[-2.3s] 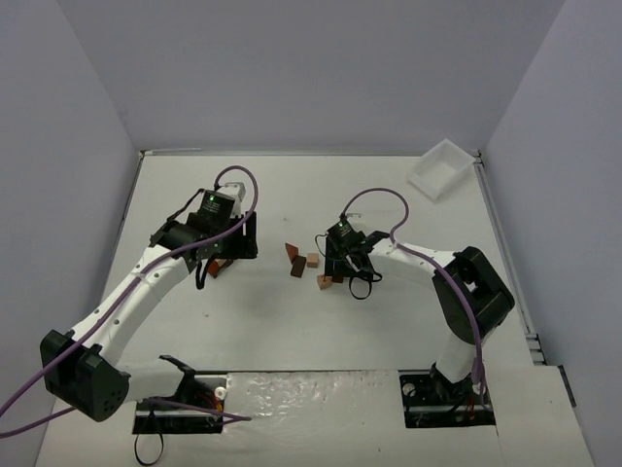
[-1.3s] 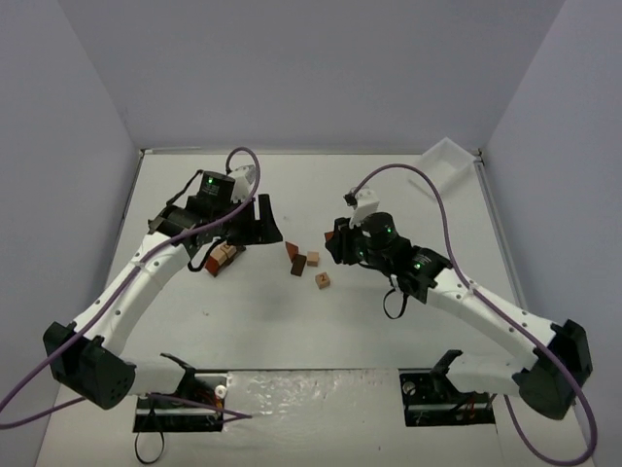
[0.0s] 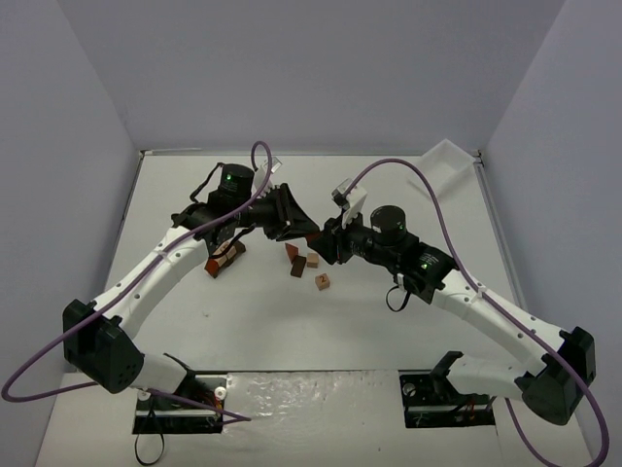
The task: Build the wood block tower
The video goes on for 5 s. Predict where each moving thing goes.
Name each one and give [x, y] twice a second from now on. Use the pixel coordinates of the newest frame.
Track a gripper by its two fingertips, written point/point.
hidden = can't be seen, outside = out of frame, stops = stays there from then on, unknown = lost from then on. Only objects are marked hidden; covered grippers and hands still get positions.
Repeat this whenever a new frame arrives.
reddish-brown wedge block: [313, 237] [311, 238] [295, 253] hidden hidden hidden hidden hidden hidden hidden hidden
left gripper: [311, 235]/[319, 231] [310, 239]/[317, 234] [290, 252]/[300, 249] [261, 288]/[273, 288] [251, 306]/[264, 307] [240, 323]/[253, 325] [255, 313]/[269, 310] [246, 318]/[256, 323] [241, 328]/[251, 334] [227, 315]/[252, 328] [228, 305]/[258, 319]
right gripper: [311, 245]/[323, 233] [306, 247]/[324, 226] [304, 257]/[320, 235] [326, 258]/[339, 271] [333, 263]/[345, 284] [333, 265]/[346, 286] [332, 267]/[346, 287] [331, 269]/[346, 289] [333, 274]/[350, 296] [334, 278]/[352, 300] [334, 279]/[353, 301]

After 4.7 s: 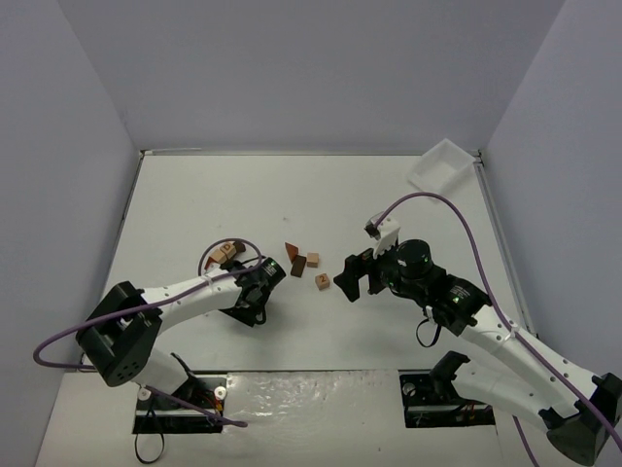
reddish-brown wedge block: hidden hidden hidden [257, 292] [257, 292] hidden hidden hidden hidden hidden [252, 219]
left gripper: [224, 311]/[253, 326] [230, 302]/[261, 315] [235, 293]/[270, 304] [240, 285]/[279, 294] [232, 300]/[277, 284] [237, 306]/[277, 282] [241, 303]/[272, 284] [245, 299]/[267, 287] [248, 287]/[262, 281] [247, 251]/[261, 249] [245, 218]/[260, 220]

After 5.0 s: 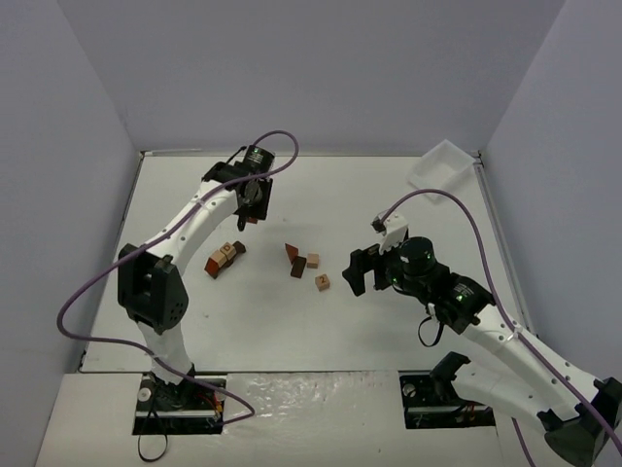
reddish-brown wedge block: [253, 218] [244, 230] [237, 237] [236, 242] stops
left gripper: [246, 218]/[260, 219] [238, 225]/[251, 232] [232, 232]/[243, 239] [231, 237]/[243, 243] [231, 239]/[243, 244] [230, 239]/[242, 244] [229, 237]/[243, 242] [225, 225]/[249, 231] [221, 214]/[255, 220] [275, 259]/[319, 258] [294, 275]/[343, 275]
right gripper: [343, 273]/[358, 295] [348, 270]/[362, 292] [350, 269]/[363, 289] [350, 269]/[363, 289] [350, 269]/[363, 289] [349, 269]/[363, 289] [349, 270]/[363, 290] [349, 270]/[363, 290] [349, 270]/[363, 290] [377, 259]/[382, 280] [395, 256]/[395, 277]

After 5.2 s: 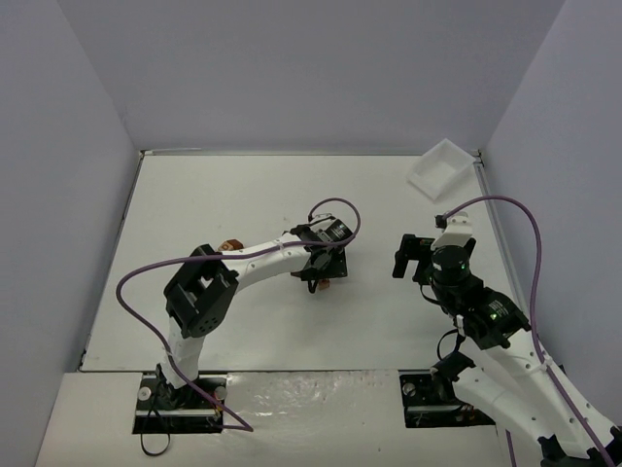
light wood cube with window marking: [323, 281] [324, 282] [318, 287] [300, 295] [299, 295] [299, 295] [299, 295] [299, 295] [286, 268] [221, 238] [213, 247]
left gripper: [294, 275]/[344, 276] [308, 278]/[337, 278] [310, 283]/[327, 283] [293, 289]/[310, 294] [291, 289]/[312, 297] [291, 291]/[311, 300] [292, 290]/[310, 299] [294, 291]/[308, 299] [280, 263]/[294, 270] [214, 234]/[228, 239] [206, 241]/[220, 247]
right gripper: [397, 256]/[397, 277] [397, 256]/[397, 277] [396, 256]/[396, 277] [394, 256]/[395, 277] [393, 257]/[394, 278] [393, 257]/[394, 278] [392, 257]/[393, 278] [392, 257]/[393, 278] [390, 258]/[391, 279] [384, 260]/[387, 280] [382, 261]/[385, 281]

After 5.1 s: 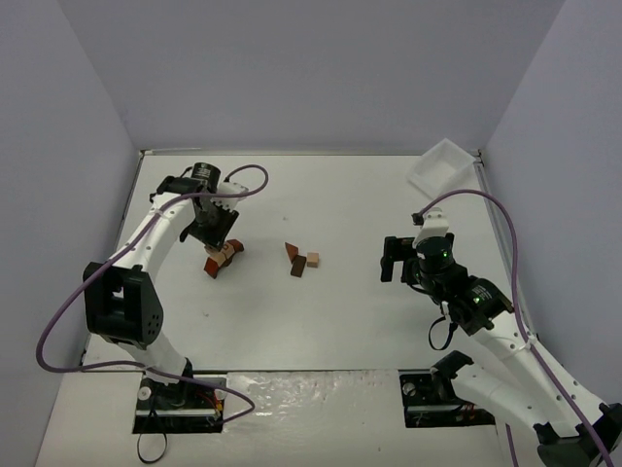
light wood cube with window marking: [212, 249] [212, 248] [213, 249] [214, 250] [216, 248] [219, 244] stops
left gripper: [205, 243]/[220, 249] [205, 242]/[220, 248] [206, 244]/[221, 249] [207, 246]/[221, 250] [209, 243]/[223, 248] [213, 238]/[226, 244] stops

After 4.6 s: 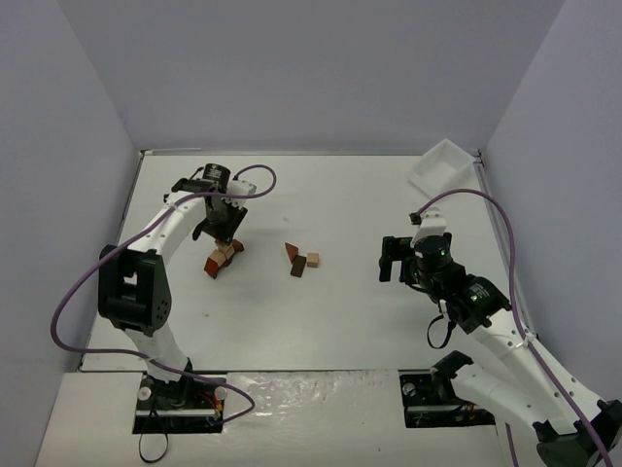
left gripper: [217, 238]/[230, 243] [217, 239]/[230, 244] [217, 239]/[230, 244] [217, 240]/[231, 246] [218, 241]/[231, 247] [216, 240]/[232, 247] [227, 239]/[250, 247] [267, 241]/[299, 248] [290, 247]/[328, 251] [296, 253]/[330, 256] [300, 257]/[328, 259]

